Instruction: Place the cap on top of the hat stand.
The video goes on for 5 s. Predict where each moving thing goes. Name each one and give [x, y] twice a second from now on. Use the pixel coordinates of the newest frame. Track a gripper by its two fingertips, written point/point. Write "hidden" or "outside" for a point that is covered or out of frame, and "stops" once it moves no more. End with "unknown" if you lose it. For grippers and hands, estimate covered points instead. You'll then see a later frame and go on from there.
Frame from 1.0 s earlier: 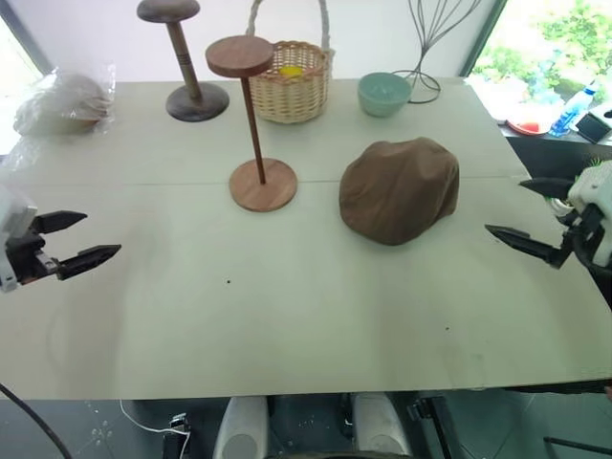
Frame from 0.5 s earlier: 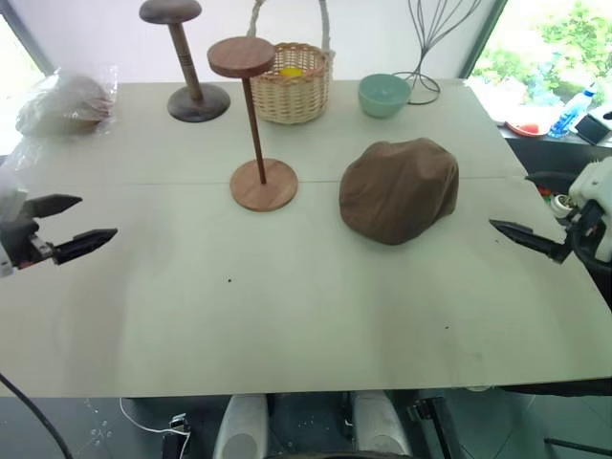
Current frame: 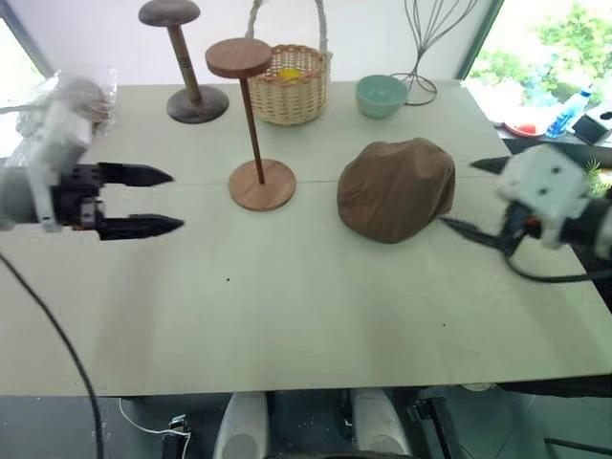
brown flat cap: [398, 189] [398, 189] [398, 189] [398, 175] [409, 152] [336, 37] [203, 28] [204, 54] [217, 72] [226, 97] [240, 95]
left gripper: [174, 179]/[185, 223] [245, 207]/[234, 252] [259, 201]/[249, 246] [259, 186]/[254, 230] [250, 160]/[251, 204] [169, 110]/[187, 150] [44, 85]/[77, 111] [21, 81]/[56, 104] [41, 78]/[78, 104] [85, 82]/[120, 122] [178, 110]/[202, 169]
right gripper: [469, 164]/[439, 218] [405, 215]/[380, 259] [390, 208]/[373, 244] [395, 175]/[382, 206] [411, 151]/[400, 169] [339, 38]/[333, 50] [215, 20]/[217, 37] [212, 57]/[216, 72] [223, 68]/[228, 102] [256, 94]/[257, 154] [378, 119]/[366, 174]

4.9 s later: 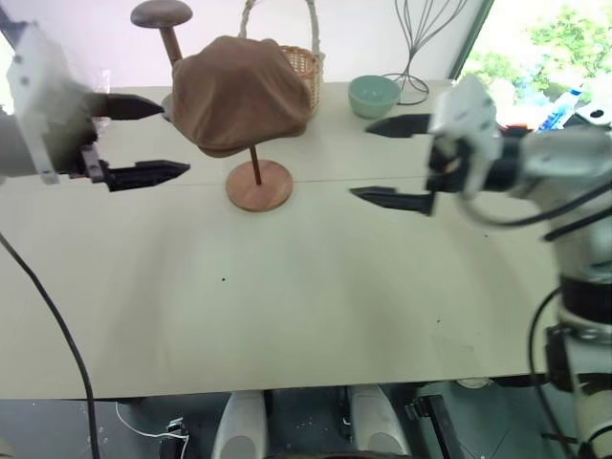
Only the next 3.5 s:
brown flat cap: [240, 95] [240, 95] [240, 93] [219, 73] [219, 65] [221, 73] [229, 99] [240, 102]
reddish wooden hat stand: [250, 122] [250, 122] [250, 122] [236, 118] [241, 121] [248, 124] stops
left gripper: [164, 109]/[190, 166] [233, 114]/[247, 181] [258, 131]/[253, 161] [233, 103]/[235, 115] [206, 71]/[210, 84] [181, 61]/[186, 78] [194, 132]/[193, 147] [164, 135]/[191, 193]
right gripper: [364, 129]/[349, 190] [431, 77]/[436, 111] [433, 72]/[427, 99] [426, 88]/[416, 119] [430, 93]/[418, 125] [439, 82]/[429, 116] [440, 91]/[430, 122] [438, 85]/[429, 118]

